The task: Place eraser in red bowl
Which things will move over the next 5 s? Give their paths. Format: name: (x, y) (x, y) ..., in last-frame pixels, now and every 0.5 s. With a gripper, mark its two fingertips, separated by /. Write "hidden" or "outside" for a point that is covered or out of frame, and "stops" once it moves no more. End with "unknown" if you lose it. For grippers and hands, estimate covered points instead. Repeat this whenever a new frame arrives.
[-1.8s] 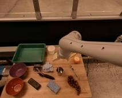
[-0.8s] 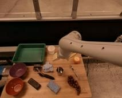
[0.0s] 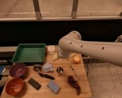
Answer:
robot's right gripper: (53, 60)/(66, 59) (44, 61)/(56, 58) (35, 64)/(48, 59) (35, 65)/(47, 59) (25, 73)/(37, 65) (24, 74)/(35, 66) (23, 80)/(34, 71) (26, 83)/(36, 75) (26, 84)/(36, 76) (26, 84)/(36, 76) (27, 86)/(37, 78)

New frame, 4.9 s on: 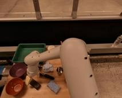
black rectangular eraser: (35, 84) (35, 84) (34, 84) (34, 85) (35, 82) (37, 75) (34, 72) (26, 73) (18, 77) (11, 81) (11, 82)
robot's right gripper: (27, 86)/(36, 77) (27, 87)/(37, 79) (31, 84)/(35, 81) (32, 83)/(33, 83) (33, 80)/(34, 79) (38, 70)/(38, 70) (34, 68)/(35, 67) (23, 69)/(23, 68) (11, 74)/(12, 73) (7, 79)/(7, 79) (3, 82)/(10, 76)

